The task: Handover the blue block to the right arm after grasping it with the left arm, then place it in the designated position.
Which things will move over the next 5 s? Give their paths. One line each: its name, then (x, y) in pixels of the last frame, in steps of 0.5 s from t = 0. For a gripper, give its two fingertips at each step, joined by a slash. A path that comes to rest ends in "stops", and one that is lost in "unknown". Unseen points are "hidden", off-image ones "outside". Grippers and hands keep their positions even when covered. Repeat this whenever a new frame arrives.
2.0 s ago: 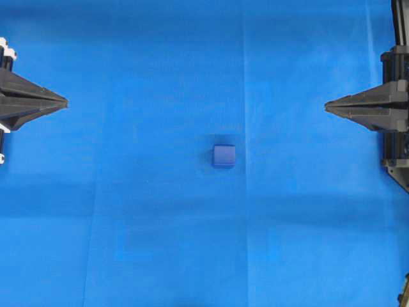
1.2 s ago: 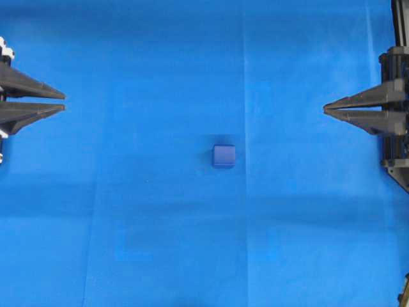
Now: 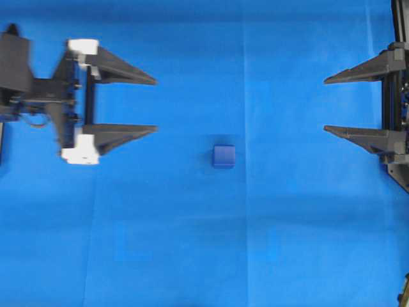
robot's left gripper: (154, 75)/(152, 133) (239, 77)/(240, 135) (251, 77)/(253, 133) (247, 104)/(250, 156) (237, 116)/(240, 167) (237, 116)/(240, 167) (238, 116)/(241, 167) (236, 123)/(239, 171) (229, 135)/(232, 178) (227, 142)/(230, 183) (228, 144)/(230, 184)
robot's right gripper: (332, 134)/(328, 75) (331, 133)/(327, 74) (330, 130)/(328, 72) (328, 131)/(326, 73) (327, 131)/(325, 74) (327, 132)/(325, 74) (327, 132)/(325, 74) (327, 132)/(324, 74) (322, 133)/(320, 76) stops

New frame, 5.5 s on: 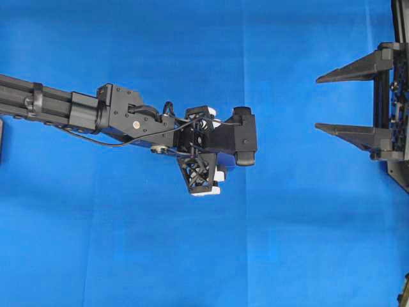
blue block: (224, 156) (224, 154) (225, 149) (227, 140) (226, 135) (226, 133) (225, 131) (215, 124) (205, 119) stops
robot's left gripper: (228, 154)/(230, 176) (226, 153)/(228, 175) (230, 141)/(231, 167) (234, 131)/(235, 160) (233, 125)/(234, 155) (233, 125)/(234, 155) (231, 124)/(232, 154) (225, 113)/(225, 145) (208, 107)/(207, 140) stops

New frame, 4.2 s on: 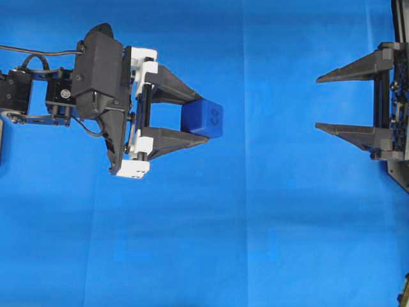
robot's right gripper: (321, 132)/(319, 75) (322, 130)/(321, 71) (326, 142)/(329, 81) (320, 145)/(326, 103) (315, 145)/(320, 108) (316, 146)/(320, 110) (316, 147)/(320, 110) (315, 147)/(319, 111) (279, 148)/(276, 111) (223, 149)/(210, 114) (202, 151)/(186, 117)

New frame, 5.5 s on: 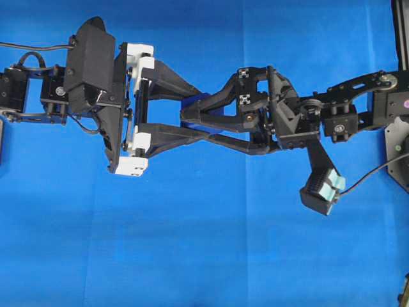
blue block: (202, 114) (202, 114) (219, 110) (237, 107) (254, 103) (262, 109) (270, 115) (274, 116) (275, 113) stops
robot's left gripper: (207, 105)/(206, 138) (207, 105)/(206, 138) (208, 96)/(206, 154) (208, 96)/(205, 156) (192, 92)/(188, 152) (188, 91)/(184, 151) stops
robot's right gripper: (196, 138)/(188, 120) (197, 137)/(188, 119) (197, 137)/(188, 119) (201, 136)/(193, 118) (246, 128)/(242, 110) (255, 129)/(252, 111) (259, 135)/(256, 109) (263, 133)/(261, 103) stops

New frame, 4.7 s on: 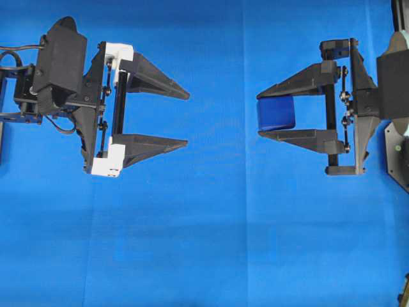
blue block: (275, 113) (276, 112) (288, 121) (297, 130) (275, 138) (244, 147) (225, 157) (219, 162) (218, 160) (227, 159) (233, 159)
robot's right gripper: (263, 131)/(262, 102) (263, 130)/(262, 102) (272, 138)/(273, 112) (284, 145)/(285, 121) (279, 148)/(281, 124) (233, 164)/(235, 142) (209, 175)/(209, 157) (207, 178)/(208, 160) (207, 175)/(208, 158) (205, 184)/(209, 147) (205, 182)/(208, 147)

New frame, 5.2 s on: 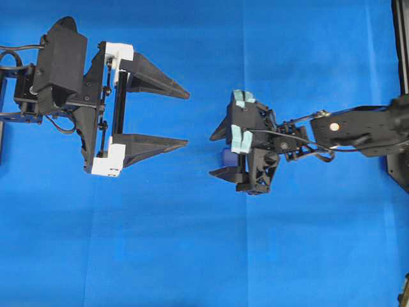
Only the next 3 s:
robot's right gripper: (207, 179)/(210, 143) (229, 158)/(234, 116) (267, 133)/(270, 85) (271, 132)/(273, 81) (275, 139)/(272, 84) stops

